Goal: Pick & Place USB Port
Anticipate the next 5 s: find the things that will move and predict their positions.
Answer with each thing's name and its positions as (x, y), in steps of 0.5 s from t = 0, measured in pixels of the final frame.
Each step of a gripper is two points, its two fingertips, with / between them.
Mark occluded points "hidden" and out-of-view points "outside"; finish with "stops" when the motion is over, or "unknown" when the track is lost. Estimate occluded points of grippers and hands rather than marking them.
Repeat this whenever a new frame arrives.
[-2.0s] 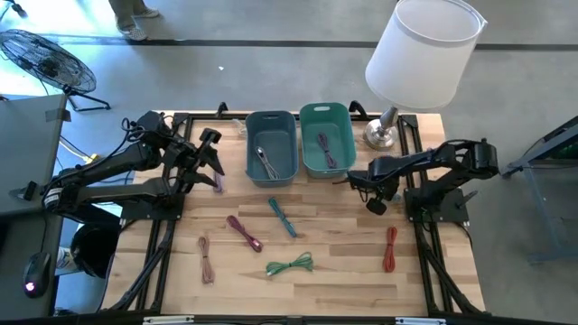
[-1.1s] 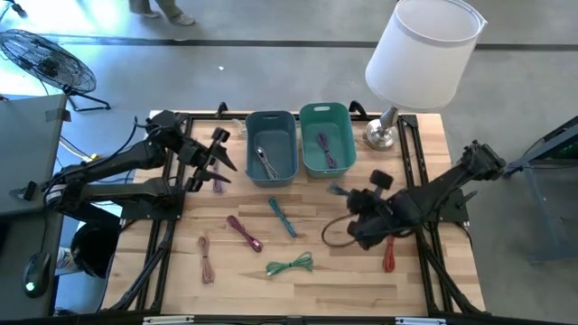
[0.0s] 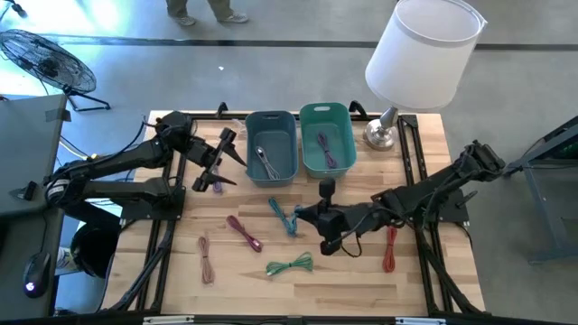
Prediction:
teal bundled USB cable: (294, 221) (287, 218) (280, 216) (275, 212) (272, 210) (271, 207) (270, 202) (270, 200) (268, 193) (257, 154) (260, 127)
robot's left gripper: (247, 168)/(238, 185) (257, 188)/(246, 206) (269, 196)/(258, 214) (276, 199)/(265, 216) (277, 199)/(266, 216) (277, 199)/(266, 216) (278, 197)/(268, 214) (280, 202)/(278, 206) (274, 197)/(274, 198) (264, 153)/(264, 154) (264, 132)/(264, 133)
robot's right gripper: (295, 214)/(295, 214) (285, 212)/(285, 212) (280, 213)/(280, 213) (277, 208)/(277, 208) (276, 205)/(276, 205) (275, 200)/(275, 200) (274, 196)/(274, 196) (275, 195)/(274, 195) (278, 196)/(278, 188) (289, 203)/(293, 190) (305, 201)/(311, 190)

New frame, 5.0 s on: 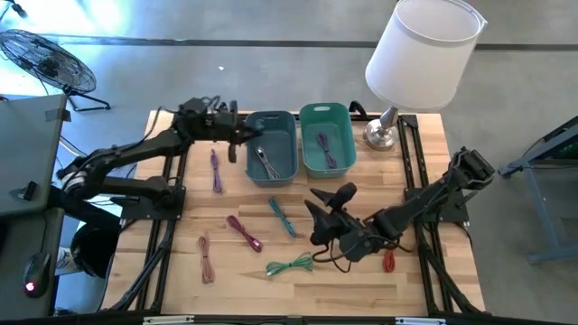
teal bundled USB cable: (260, 127) (265, 137) (266, 139) (266, 140) (266, 138) (266, 140) (270, 153) (277, 158) stops
robot's left gripper: (264, 132)/(264, 133) (274, 136)/(274, 138) (274, 137)/(273, 140) (274, 137)/(273, 140) (274, 135)/(274, 138) (274, 138)/(273, 141) (274, 129)/(274, 139) (269, 128)/(264, 143) (194, 153)/(189, 171) (173, 165)/(174, 168) (176, 165)/(176, 165)
robot's right gripper: (305, 201)/(311, 190) (309, 201)/(313, 193) (309, 203)/(313, 195) (309, 204)/(313, 196) (310, 213)/(313, 205) stops

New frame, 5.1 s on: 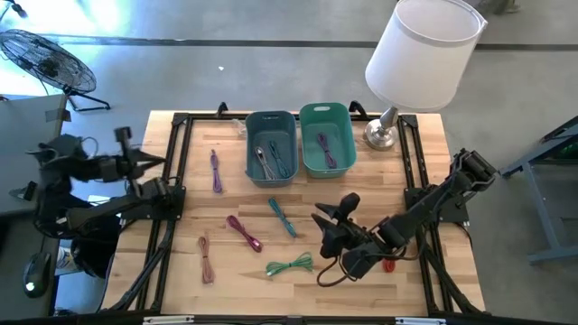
robot's left gripper: (168, 160)/(168, 160) (175, 166)/(175, 166) (193, 163)/(192, 165) (204, 164)/(200, 175) (208, 168)/(202, 175) (211, 170)/(204, 175) (213, 175)/(205, 179) (216, 178)/(208, 181) stops
robot's right gripper: (312, 214)/(315, 205) (306, 206)/(309, 196) (306, 206)/(309, 197) (308, 206)/(311, 197) (307, 211)/(309, 202) (306, 211)/(309, 202) (306, 212)/(309, 203) (306, 215)/(308, 206) (306, 217)/(307, 207) (305, 220)/(306, 210) (305, 223)/(306, 213)

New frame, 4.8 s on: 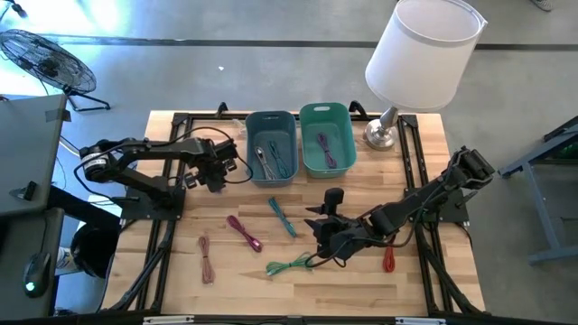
purple bundled USB cable: hidden hidden hidden (248, 176) (259, 186) (276, 202) (278, 207) (278, 210) (284, 209) (290, 204) (296, 200)
robot's left gripper: (219, 178)/(212, 181) (220, 177)/(220, 177) (211, 179)/(211, 179) (229, 165)/(229, 165) (264, 183)/(264, 183) (281, 207)/(281, 207) (276, 214)/(276, 215) (278, 212)/(278, 212) (286, 215)/(286, 215) (288, 213)/(288, 214) (294, 201)/(290, 208)
robot's right gripper: (305, 220)/(306, 210) (306, 230)/(307, 220) (309, 231)/(310, 223) (311, 231)/(311, 224) (316, 211)/(318, 206) (310, 210)/(313, 205) (298, 204)/(304, 192) (292, 211)/(298, 196) (287, 211)/(292, 195) (290, 203)/(291, 200) (296, 194)/(297, 193)

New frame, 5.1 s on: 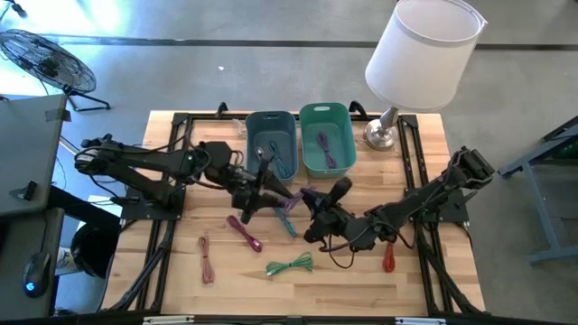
purple bundled USB cable: (297, 199) (310, 179) (314, 150) (312, 137) (316, 129) hidden hidden (320, 142) stops
robot's left gripper: (292, 198)/(289, 206) (261, 181)/(260, 191) (229, 154)/(230, 165) (226, 162)/(225, 172) (230, 165)/(227, 175) (237, 169)/(234, 178) (240, 165)/(237, 174) (226, 172)/(222, 181) (222, 174)/(218, 183) stops
robot's right gripper: (300, 191)/(301, 190) (321, 173)/(322, 173) (320, 149)/(321, 148) (316, 140)/(317, 140) (323, 140)/(323, 139) (325, 141)/(333, 136) (304, 155)/(313, 142) (293, 206)/(296, 189) (289, 221)/(293, 206) (287, 228)/(292, 214) (287, 231)/(292, 217)

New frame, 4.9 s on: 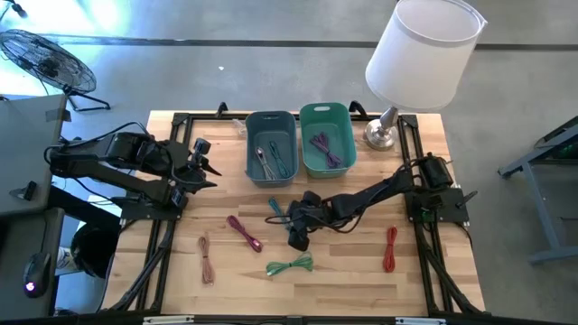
teal bundled USB cable: (283, 218) (283, 218) (278, 217) (273, 217) (279, 212) (287, 202) (288, 196) (280, 199) (275, 201) (271, 201) (265, 200)
robot's left gripper: (221, 175)/(217, 184) (221, 175)/(217, 184) (221, 175)/(217, 183) (225, 180)/(221, 189) (239, 195)/(234, 204) (243, 190)/(239, 199) (253, 188)/(249, 197) (265, 186)/(262, 195) (265, 189)/(262, 198) (268, 182)/(261, 201) (269, 188)/(261, 209)
robot's right gripper: (287, 230)/(292, 217) (288, 233)/(293, 220) (287, 241)/(291, 228) (292, 225)/(292, 224) (298, 224)/(298, 223) (310, 209)/(311, 208) (311, 201)/(312, 200) (306, 197)/(307, 197) (302, 198)/(302, 197) (300, 199)/(300, 198) (289, 195)/(290, 194)

